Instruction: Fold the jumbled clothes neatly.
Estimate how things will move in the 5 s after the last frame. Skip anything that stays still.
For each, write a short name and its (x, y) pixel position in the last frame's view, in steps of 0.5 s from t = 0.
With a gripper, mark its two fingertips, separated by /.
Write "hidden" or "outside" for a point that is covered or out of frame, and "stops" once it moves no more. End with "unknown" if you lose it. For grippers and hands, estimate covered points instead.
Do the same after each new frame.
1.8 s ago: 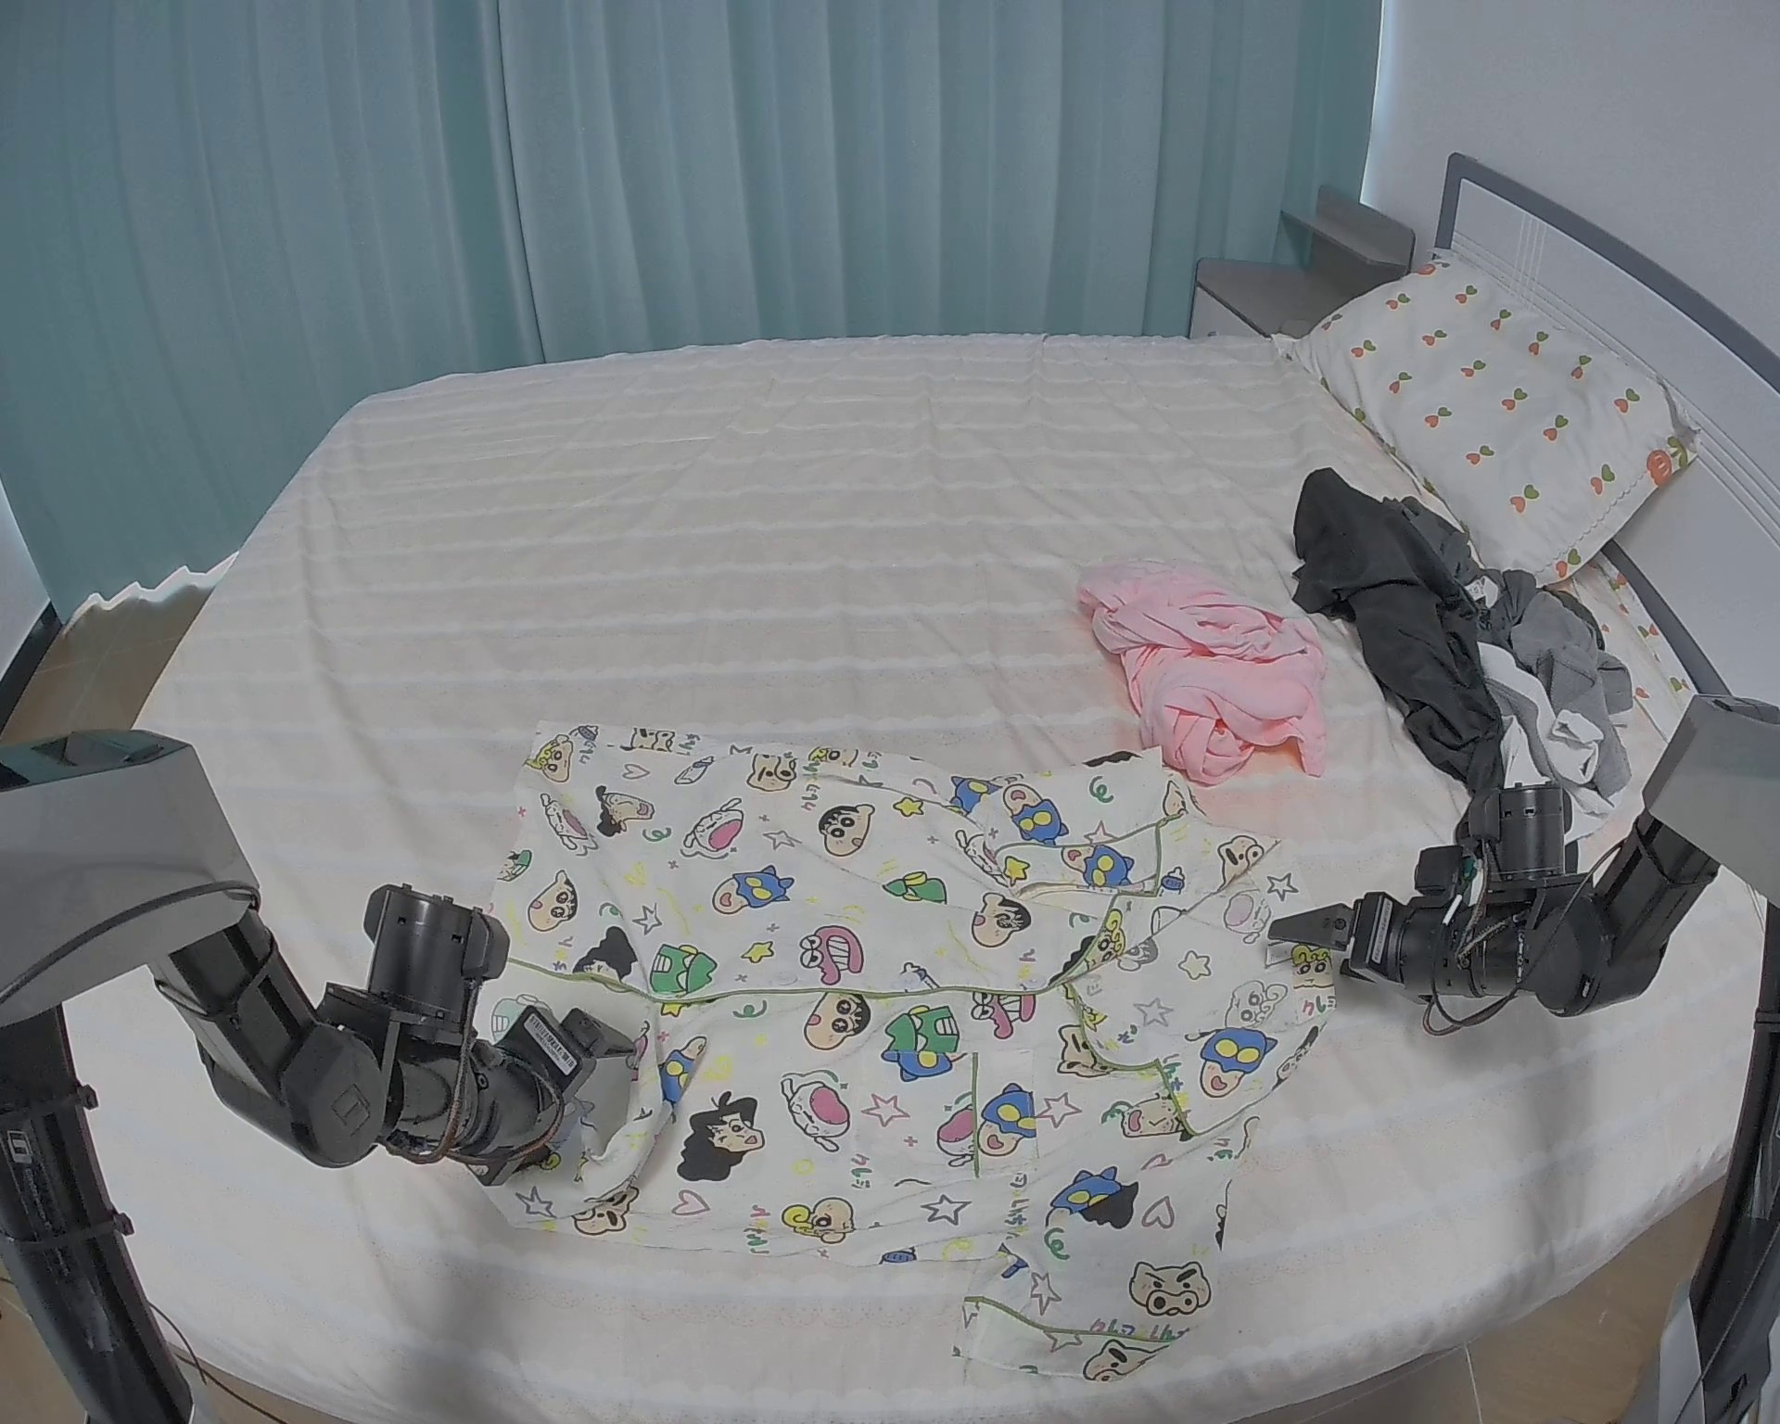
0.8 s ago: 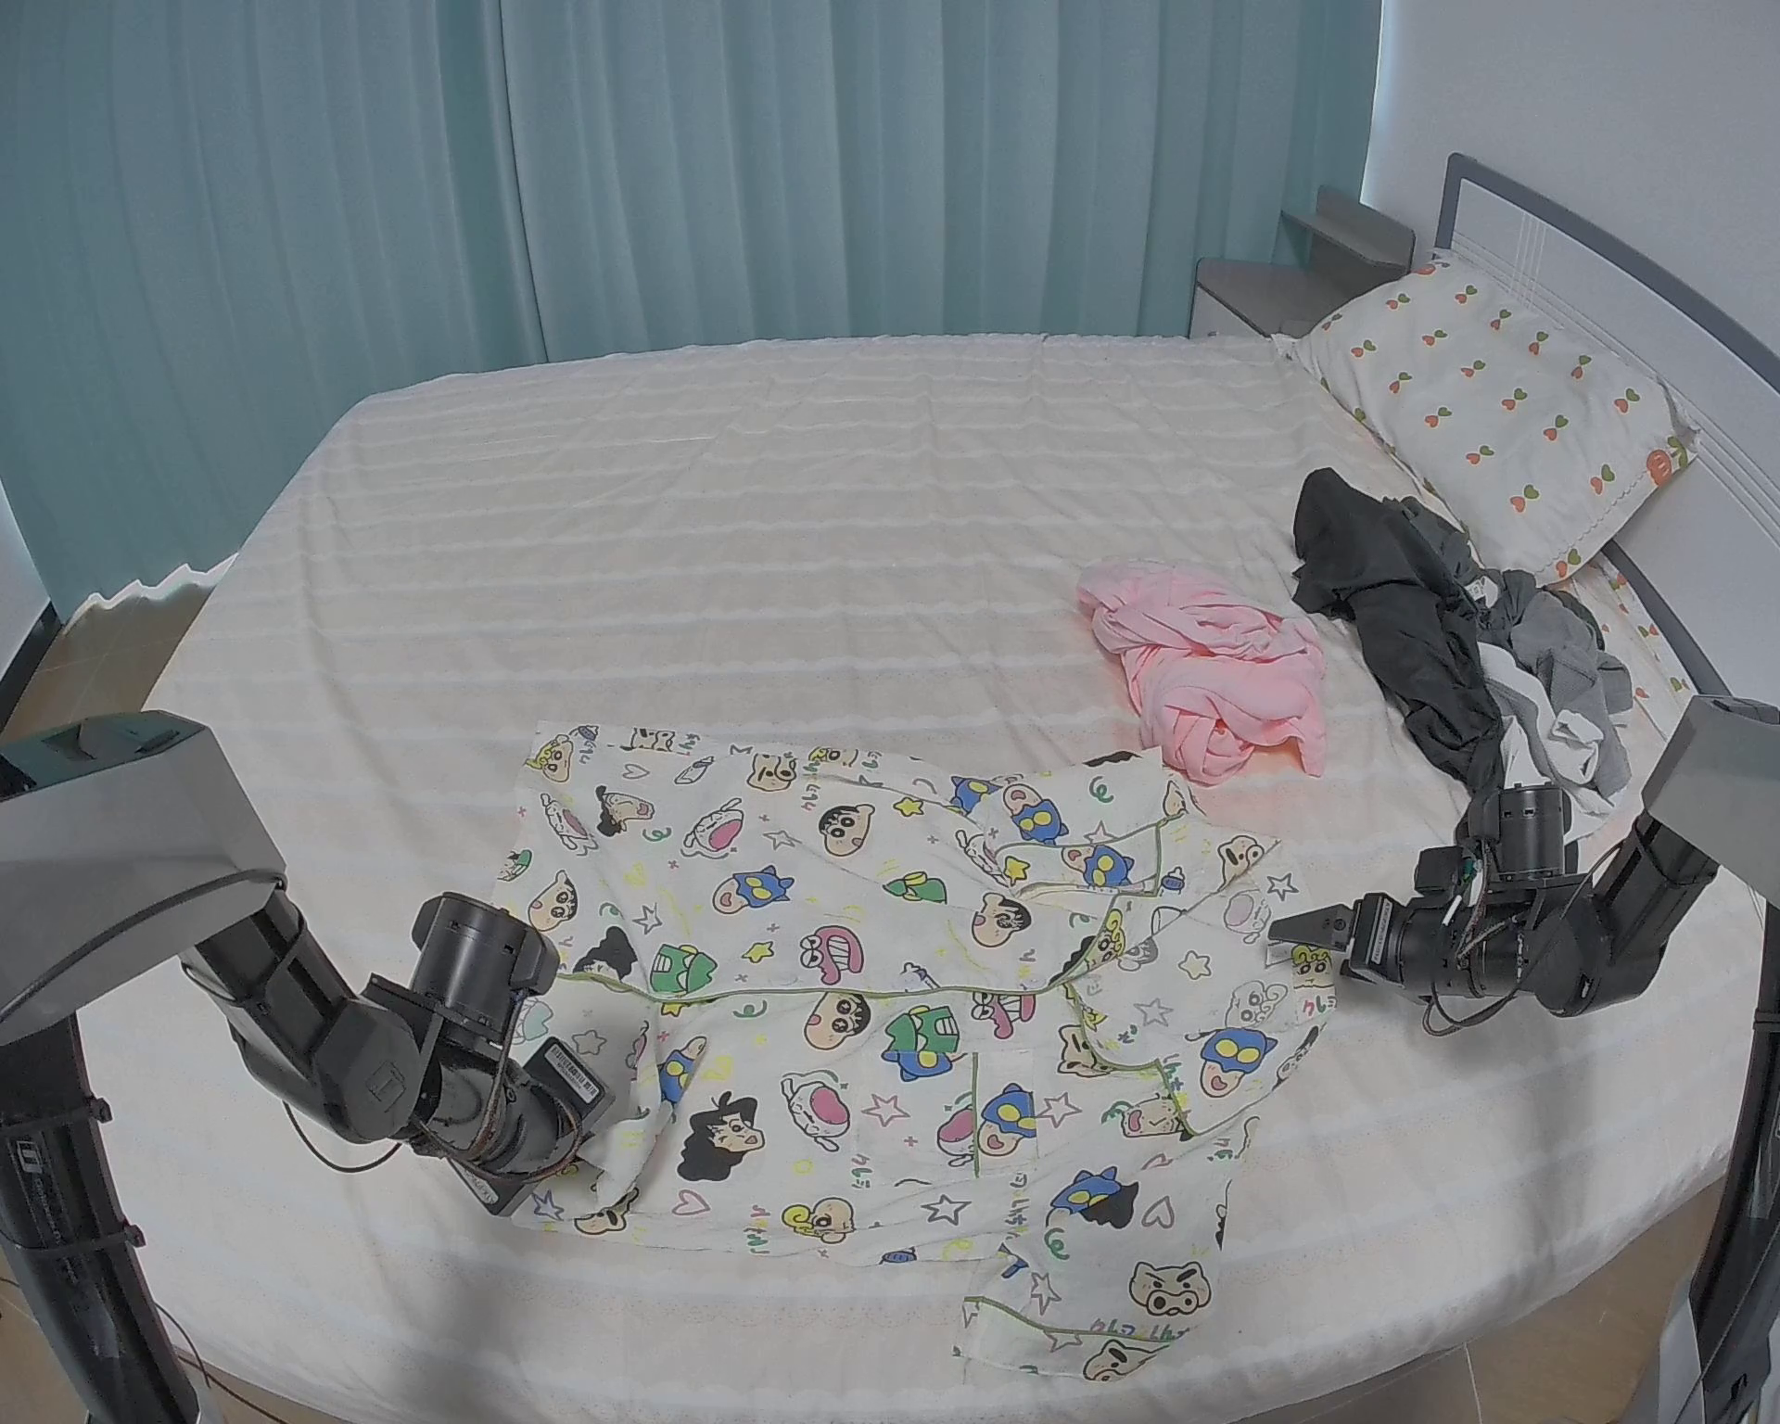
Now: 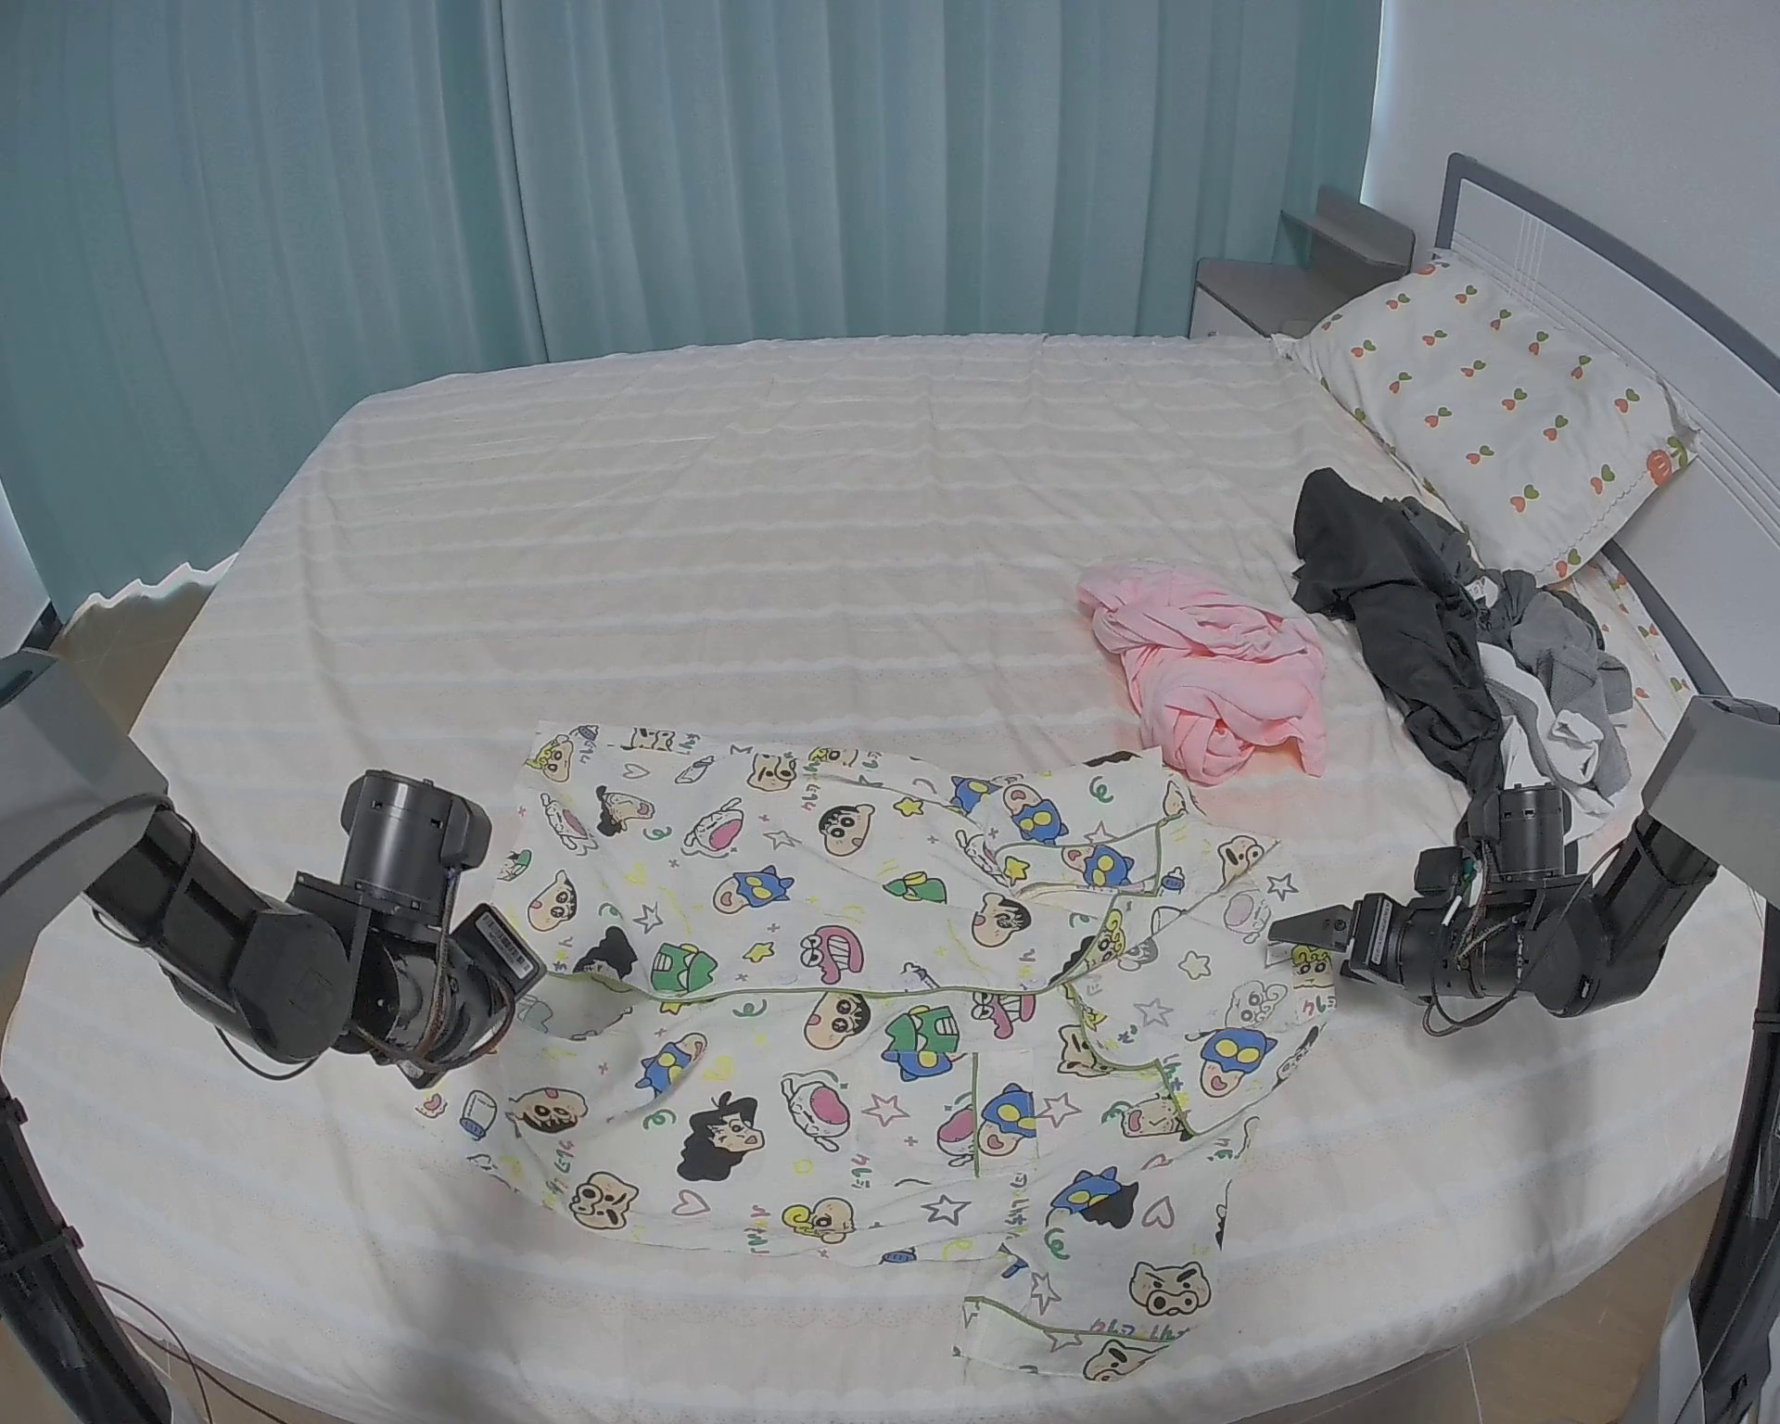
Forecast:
robot's left gripper: (502, 1003)/(506, 999) (431, 984)/(435, 981) (420, 954)/(424, 950) (383, 993)/(475, 913) (348, 1033)/(445, 990) (349, 1116)/(450, 1090) (393, 1117)/(497, 1087) (398, 1131)/(500, 1095) (382, 1123)/(493, 1118) (423, 1115)/(491, 1115) (448, 1139)/(454, 1139)

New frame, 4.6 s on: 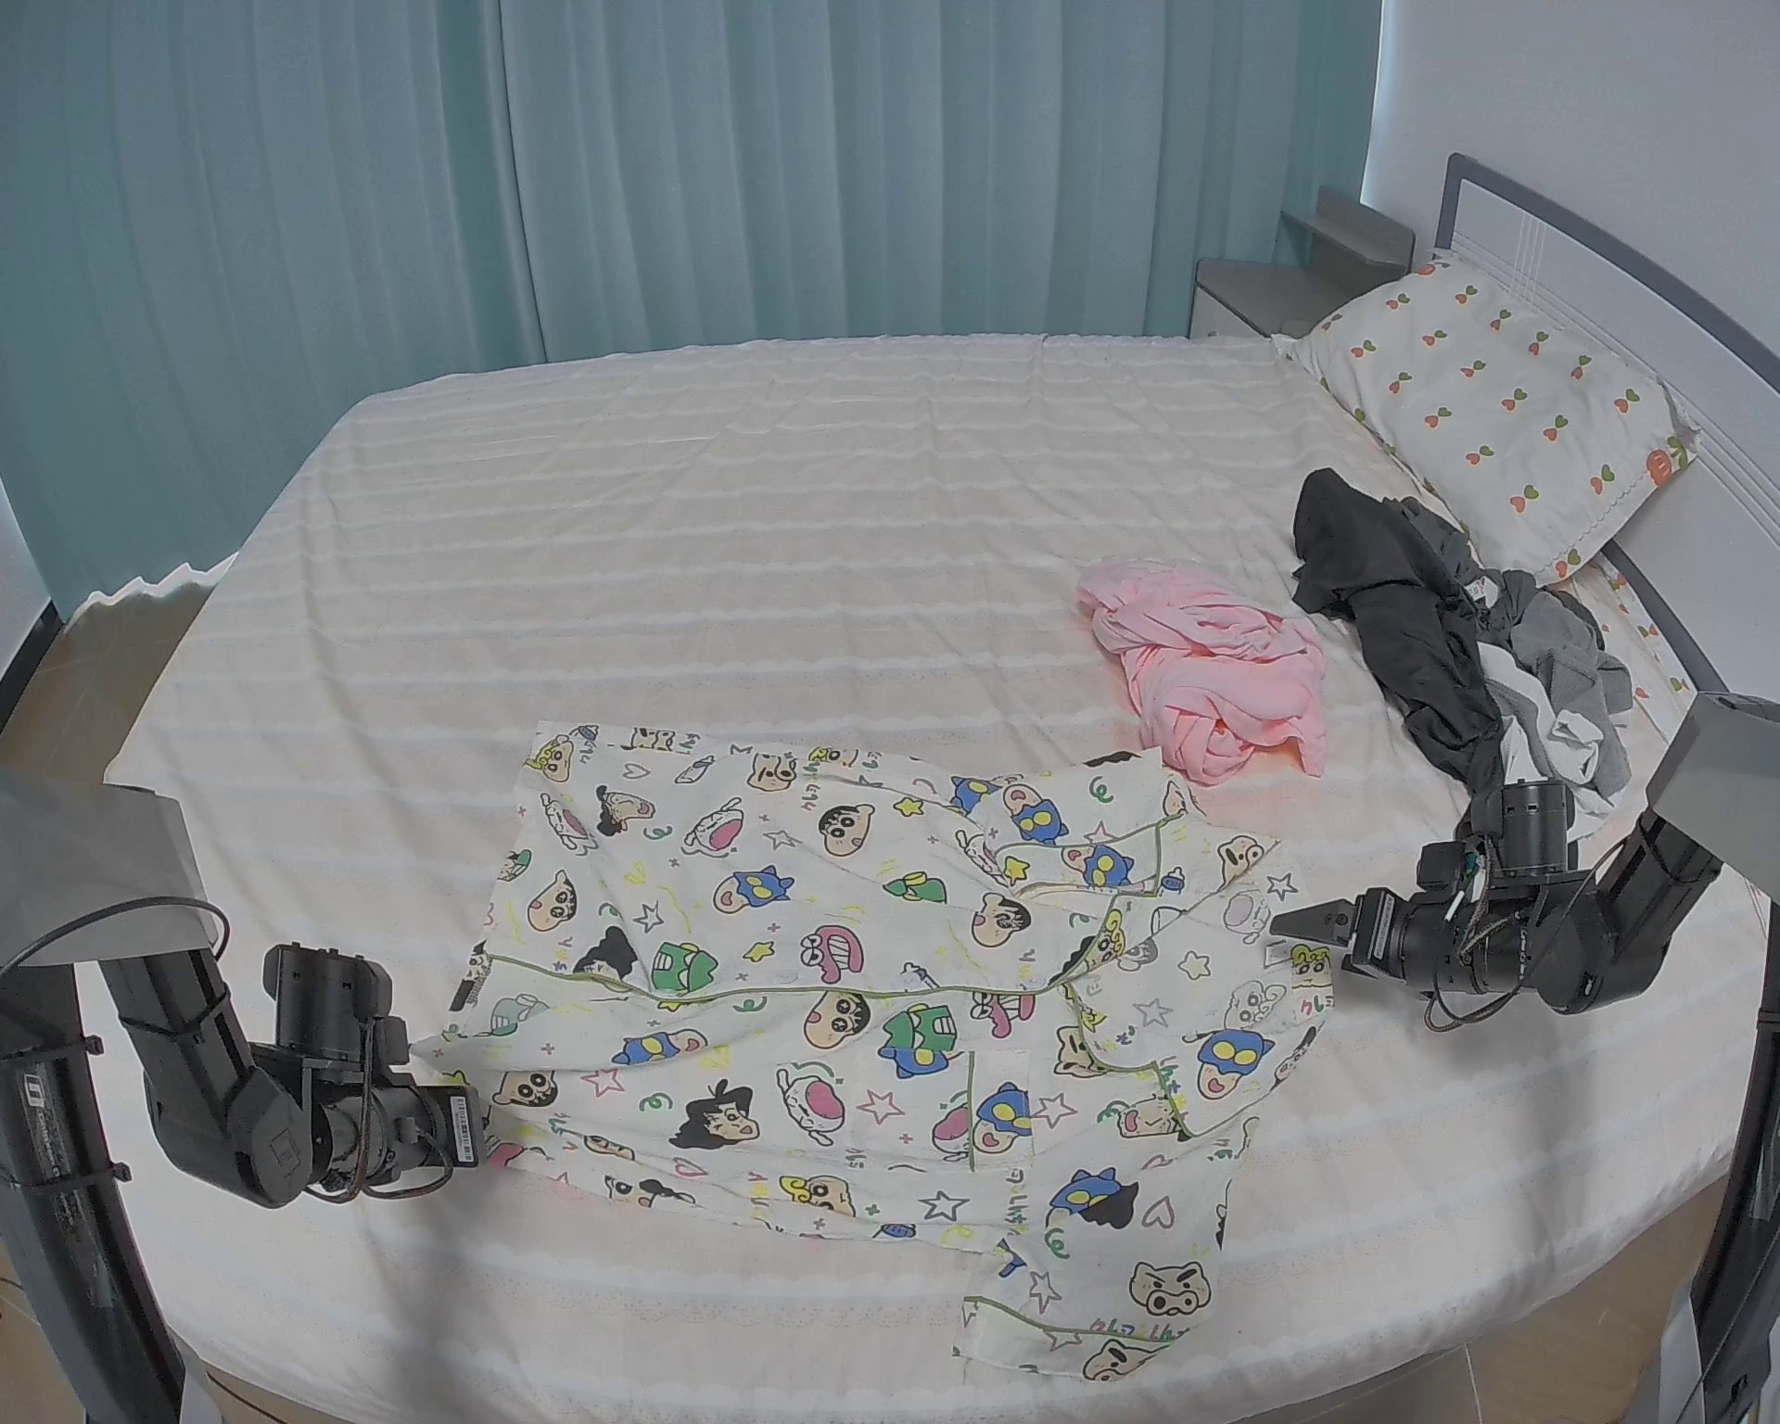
white cartoon-print pajama shirt: (887, 1004) (882, 1010) (865, 1029) (865, 1031) (865, 1032) (865, 1026) (867, 994) (869, 948) (871, 926) (872, 930) (882, 942)
robot's left gripper: (447, 1118)/(472, 1118) (442, 1145)/(448, 1145) (417, 1214)/(424, 1216) (408, 1236)/(447, 1242) (467, 1261)/(556, 1212) (479, 1248)/(540, 1177) (479, 1250)/(540, 1177) (446, 1214)/(502, 1135) (447, 1225)/(503, 1144) (446, 1227)/(504, 1147) (430, 1217)/(499, 1143)
robot's right gripper: (1275, 927)/(1345, 963) (1275, 928)/(1345, 965) (1275, 930)/(1344, 967) (1277, 928)/(1346, 965) (1278, 937)/(1347, 966) (1239, 894)/(1319, 929) (1245, 1045)/(1334, 1066) (1158, 1121)/(1264, 1125) (1049, 1163)/(1168, 1170) (1110, 1180)/(1117, 1180) (1208, 1231)/(1215, 1230)

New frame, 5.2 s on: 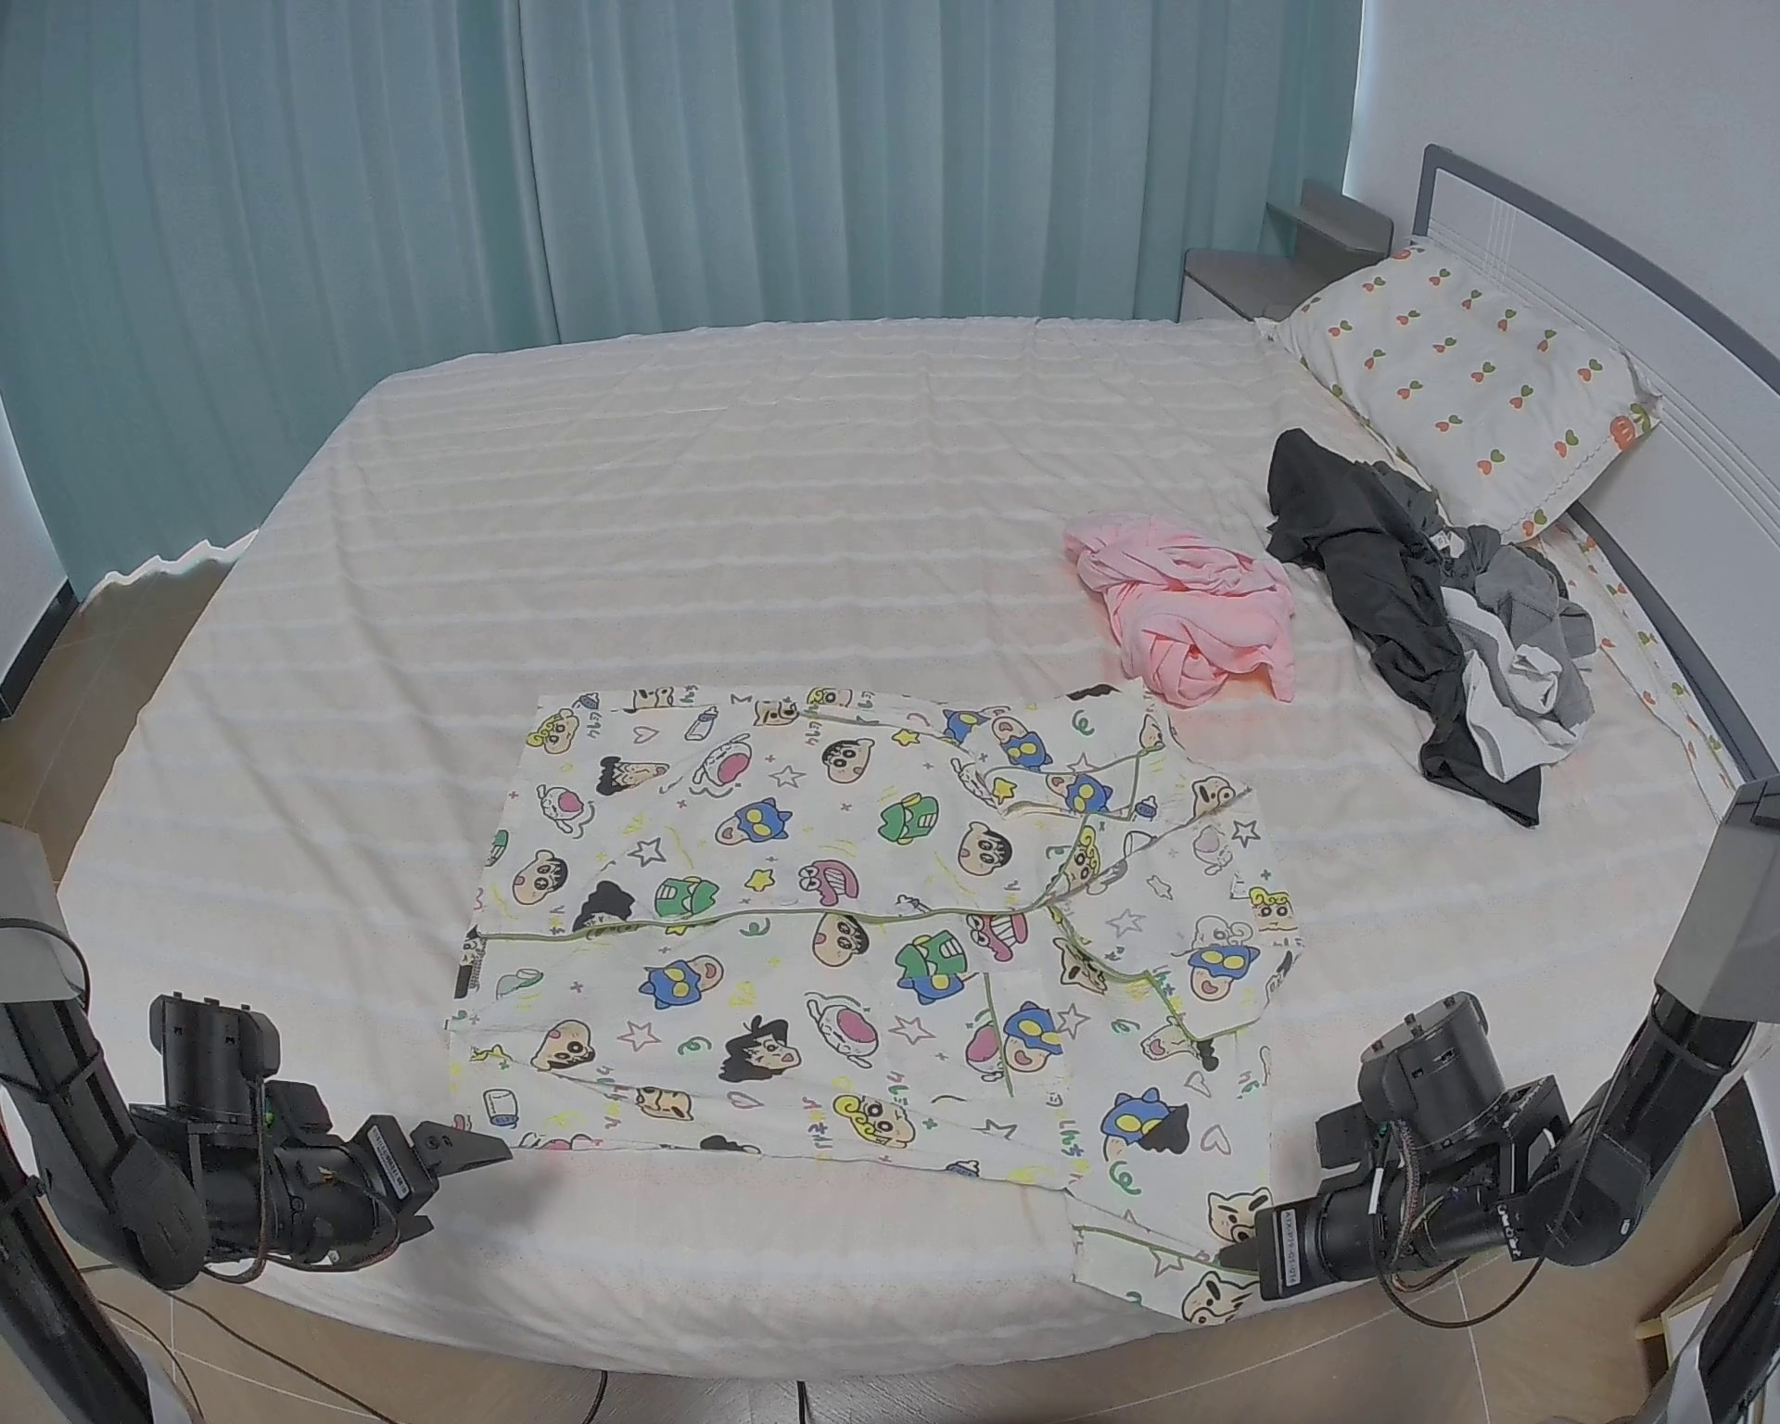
white cartoon-print pajama shirt: (887, 948) (887, 957) (887, 957) (887, 957) (887, 957) (887, 957) (886, 957) (883, 959) (880, 925) (878, 866) (876, 818)
robot's left gripper: (430, 1223)/(504, 1152) (439, 1180)/(516, 1095) (440, 1118)/(534, 1067) (426, 1095)/(523, 1108) (459, 1084)/(552, 1100) (477, 1095)/(570, 1114) (510, 1123)/(518, 1124) (448, 1138)/(452, 1138) (408, 1086)/(411, 1085) (371, 838)/(374, 835) (349, 746)/(351, 741)
robot's right gripper: (1226, 1254)/(1232, 1252) (1205, 1277)/(1212, 1275) (1209, 1278)/(1214, 1277) (1208, 1284)/(1214, 1282) (1200, 1286)/(1206, 1284) (1201, 1288)/(1207, 1287) (1201, 1289)/(1207, 1288) (1202, 1282)/(1207, 1281) (1209, 1221)/(1214, 1219) (1241, 931)/(1246, 932) (1305, 891)/(1310, 893)

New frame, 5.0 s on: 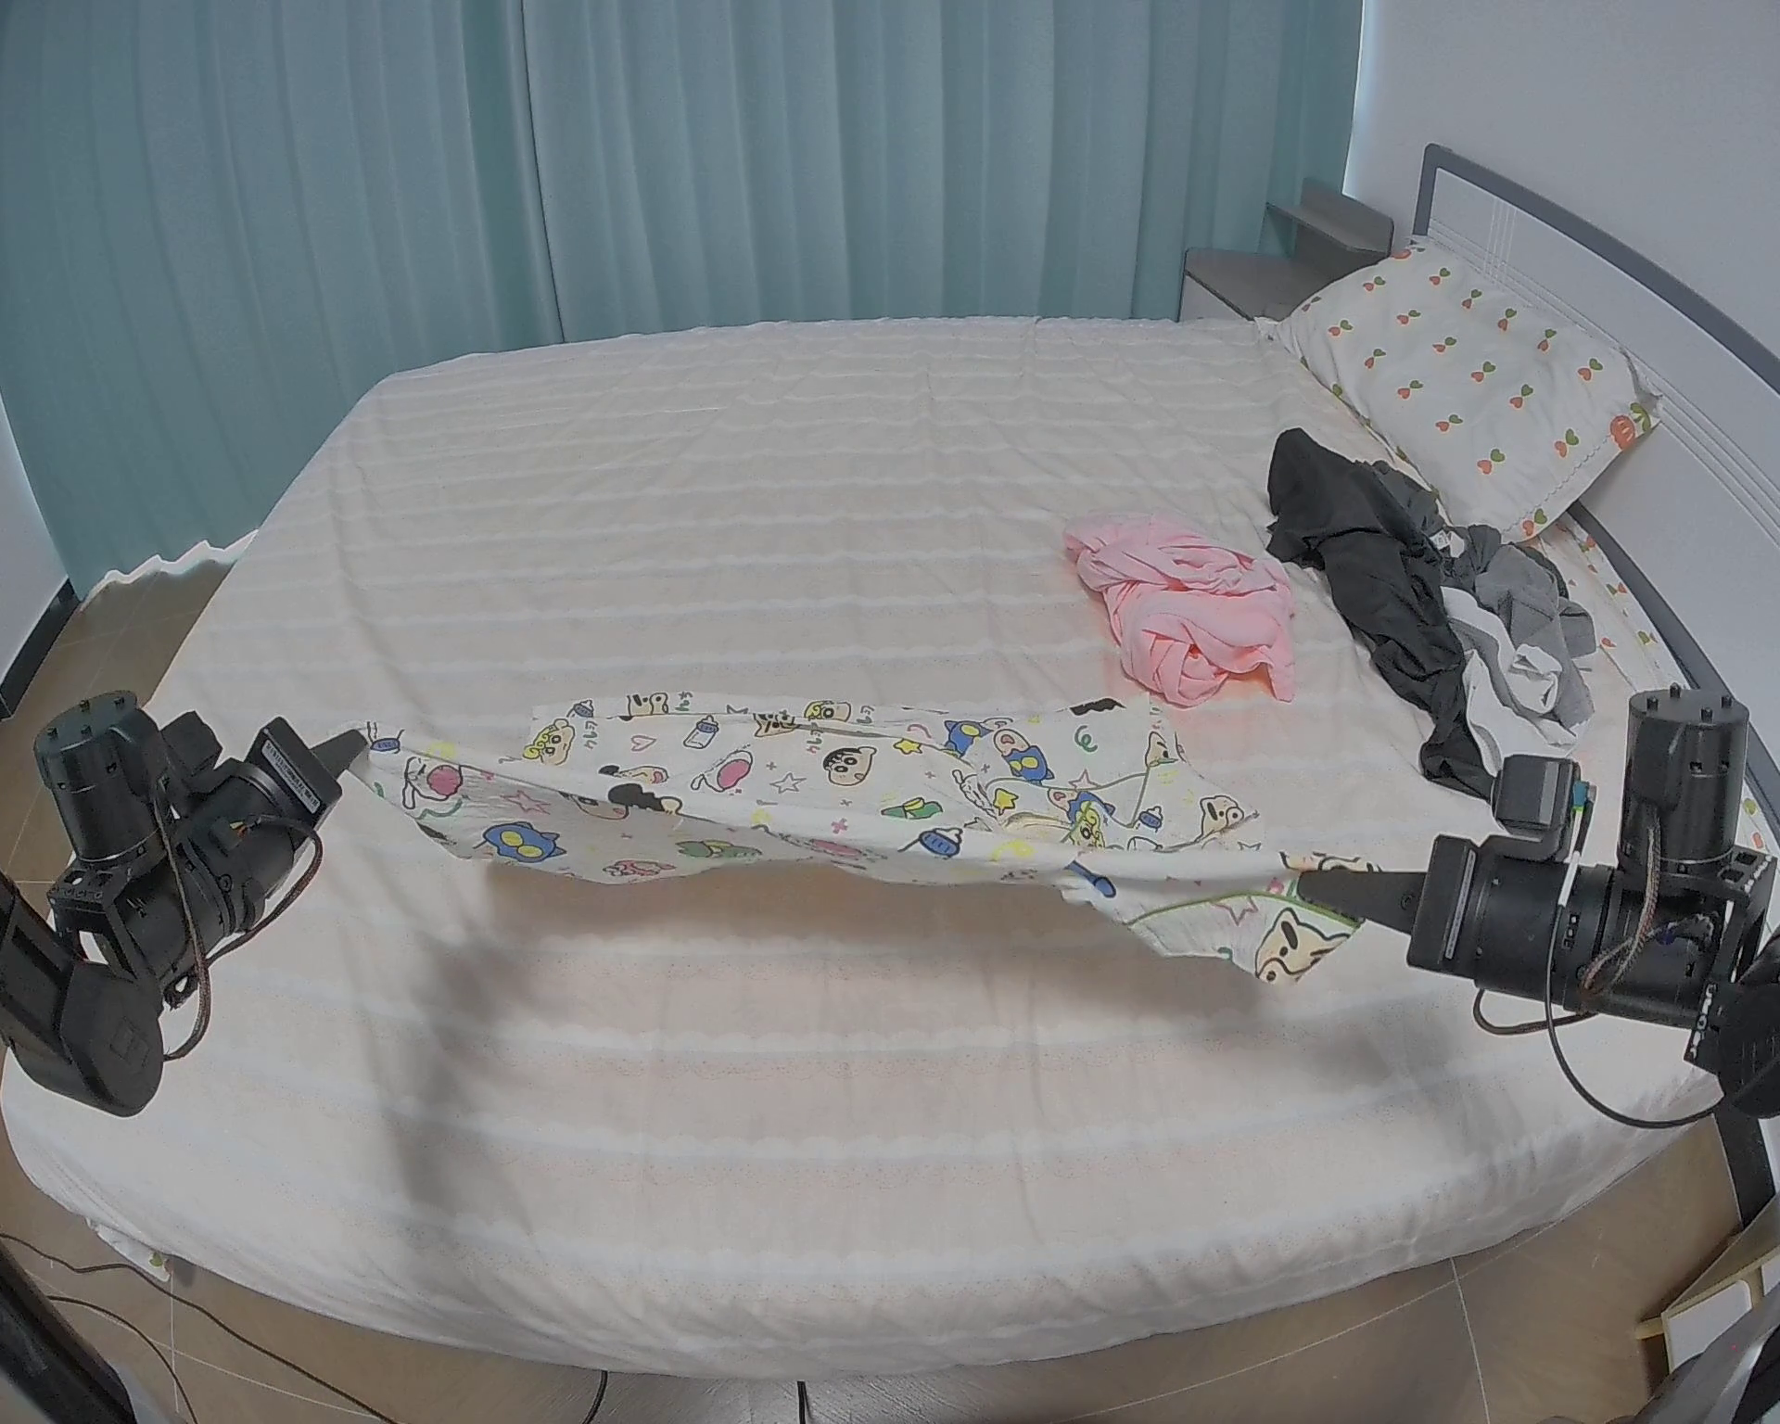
white cartoon-print pajama shirt: (876, 812) (877, 883) (878, 952) (879, 990) (877, 944) (874, 919) stops
robot's left gripper: (350, 743)/(353, 739) (371, 914)/(374, 911) (422, 1153)/(427, 1152) (435, 1181)/(439, 1180) (424, 1049)/(428, 1048) (461, 944)/(465, 941) (485, 916)/(489, 914) (458, 952)/(531, 894) (372, 943)/(418, 847) (412, 1077)/(409, 944) (396, 1080)/(385, 954)
robot's right gripper: (1304, 882)/(1308, 884) (1294, 1107)/(1299, 1107) (1268, 1253)/(1274, 1251) (1261, 1257)/(1266, 1256) (1283, 1079)/(1289, 1080) (1273, 984)/(1278, 986) (1229, 923)/(1234, 925) (1187, 897)/(1262, 928) (1217, 827)/(1284, 889) (1151, 906)/(1226, 968) (1119, 930)/(1194, 998)

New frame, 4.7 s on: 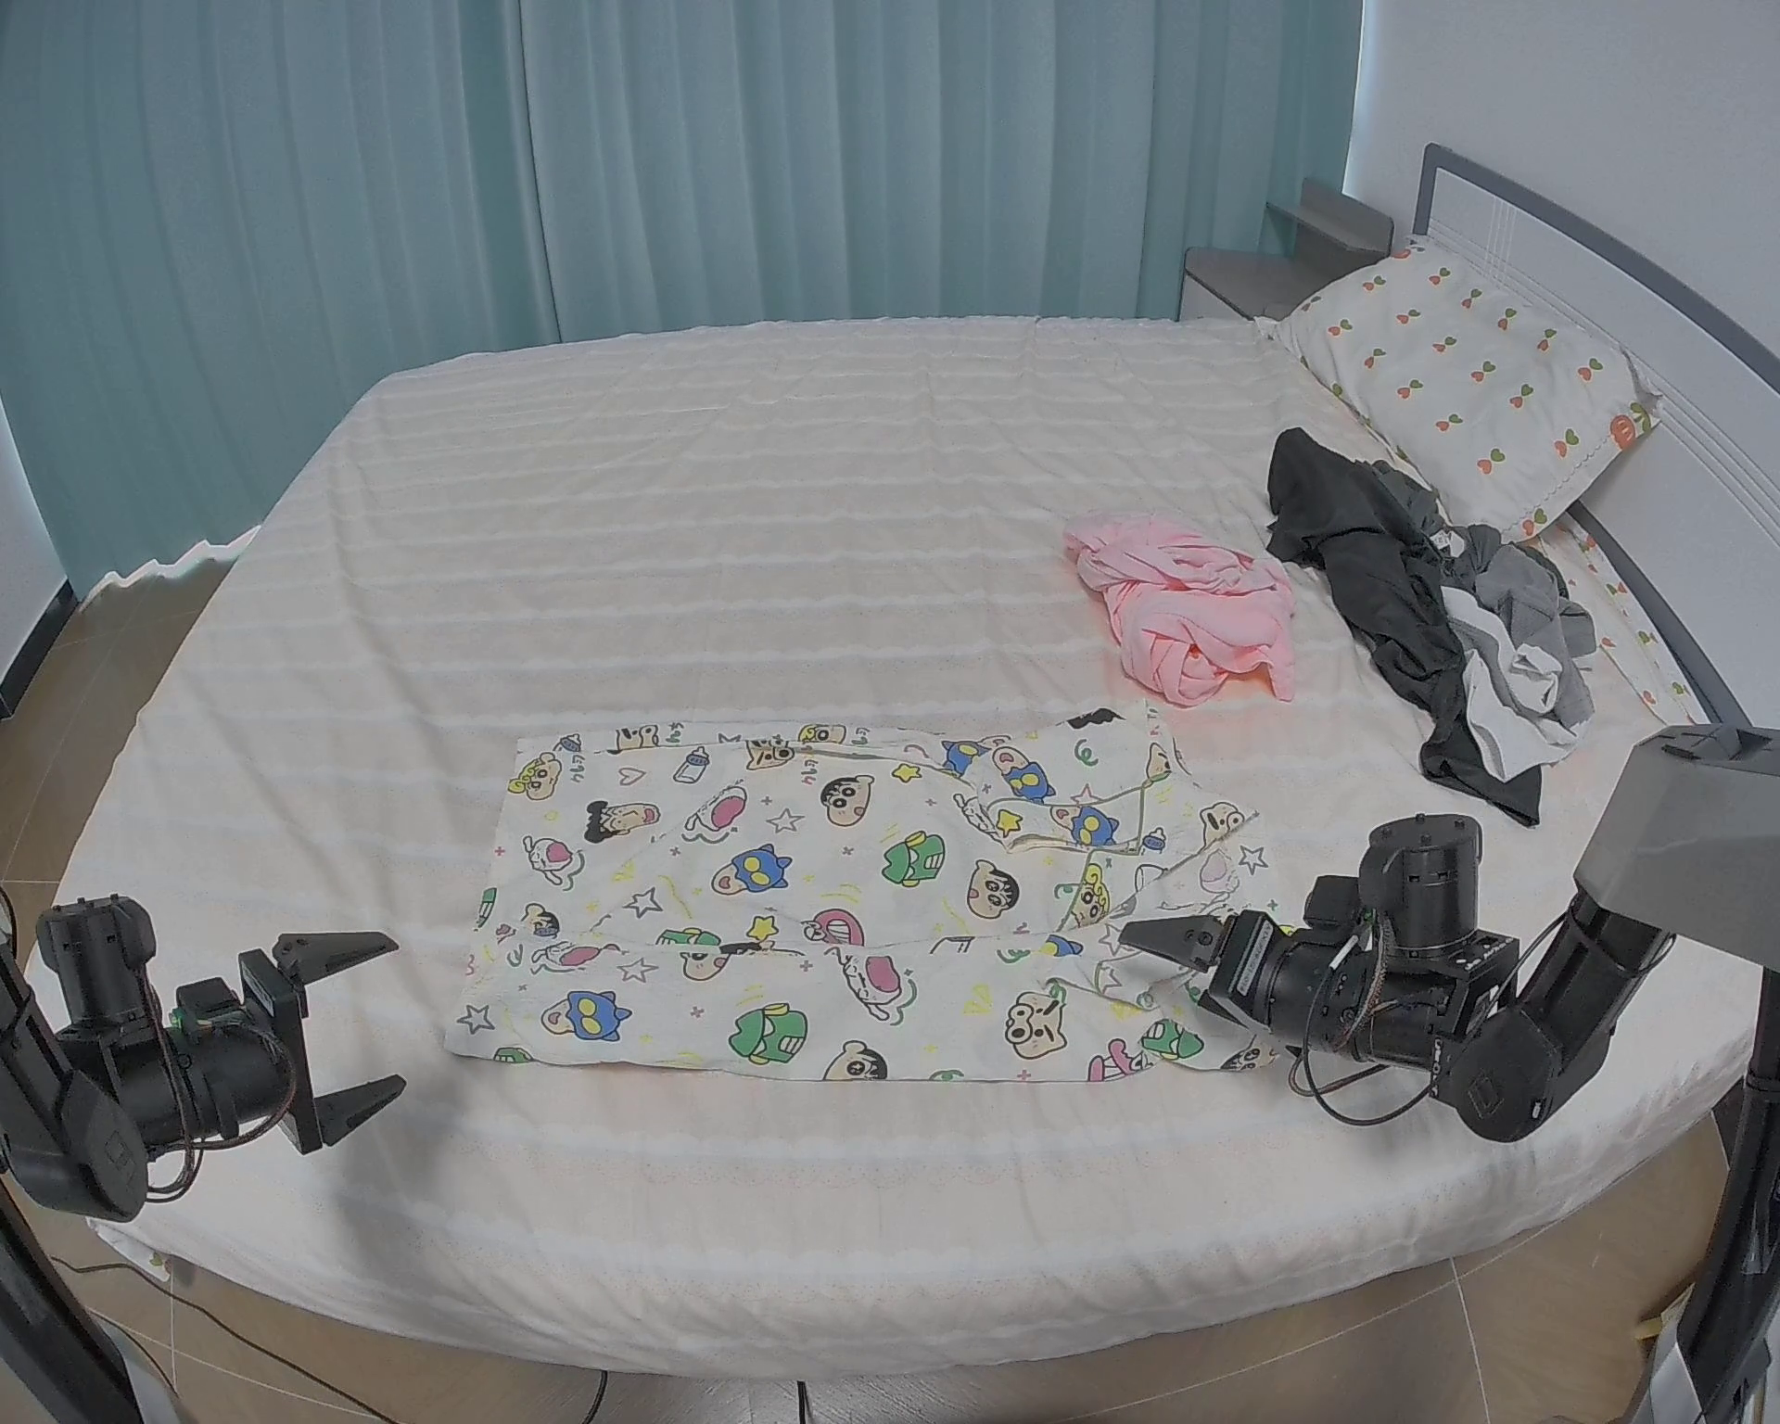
robot's left gripper: (401, 1078)/(391, 946) (400, 1089)/(390, 967) (407, 1106)/(398, 985) (406, 1108)/(398, 986) (407, 1112)/(399, 991) (407, 1114)/(398, 992) (406, 1114)/(398, 992) (407, 1114)/(399, 993) (412, 1121)/(413, 1005) (417, 1125)/(421, 1010) (421, 1125)/(428, 1012)
robot's right gripper: (1128, 934)/(1205, 997) (1126, 910)/(1200, 979) (1128, 900)/(1193, 967) (1170, 918)/(1174, 921) (1177, 897)/(1182, 901) (1188, 1007)/(1193, 1010) (1135, 1040)/(1223, 1087) (1037, 974)/(1157, 1035) (918, 1025)/(1051, 1043) (904, 1025)/(1030, 1041) (898, 1020)/(1022, 1037)

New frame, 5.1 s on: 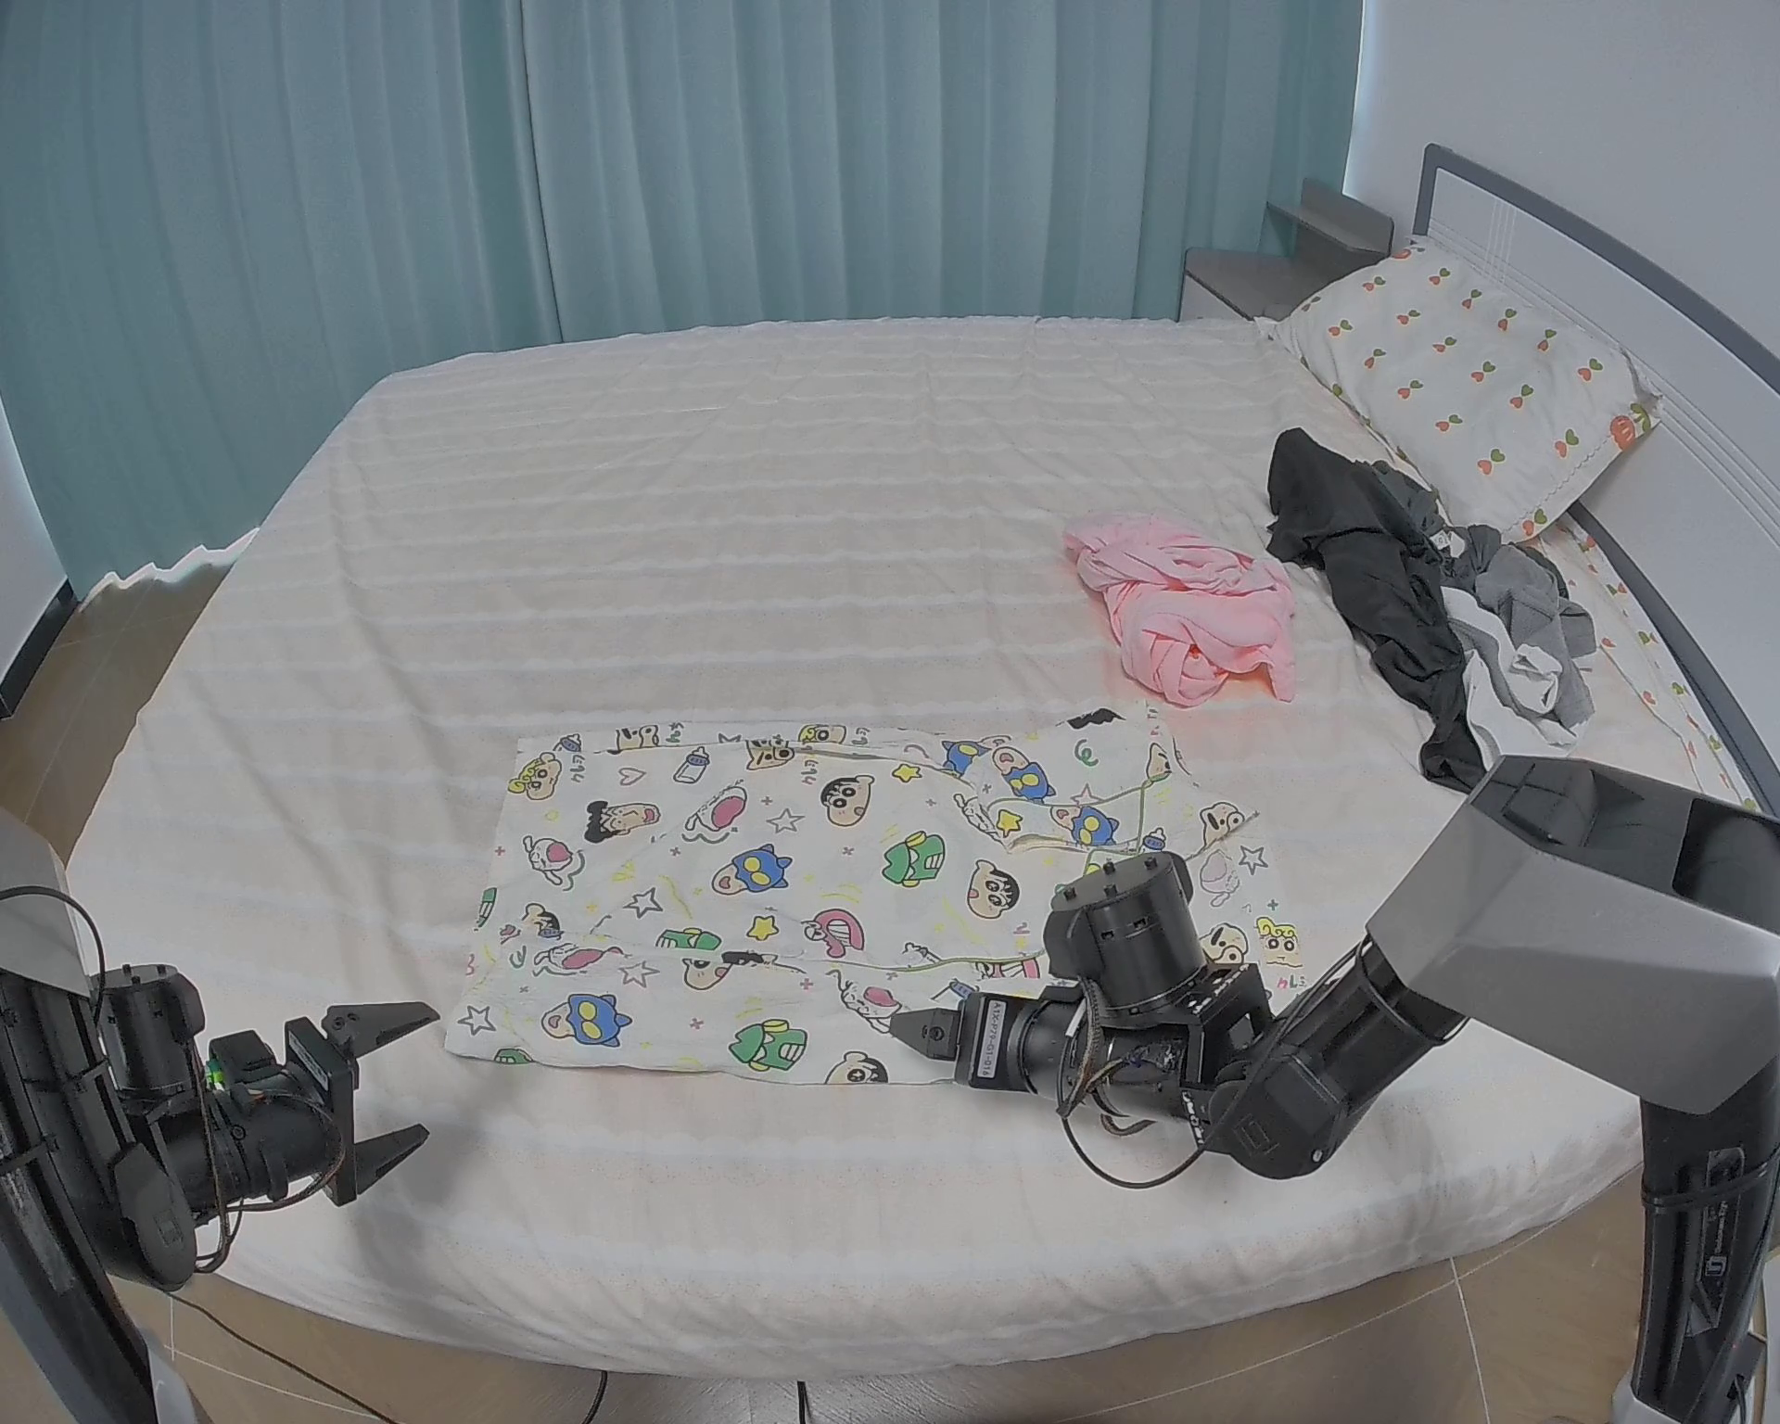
white cartoon-print pajama shirt: (876, 915) (876, 913) (876, 907) (876, 907) (876, 907) (876, 907) (876, 907) (876, 907) (876, 912) (876, 950) (876, 987)
robot's right gripper: (901, 1022)/(1026, 1039) (886, 1030)/(1011, 1045) (895, 921)/(1017, 939) (888, 952)/(1004, 970) (961, 929)/(1065, 961) (1068, 920)/(1149, 962) (1086, 930)/(1149, 984) (1098, 854)/(1157, 910) (1103, 828)/(1162, 883) stops

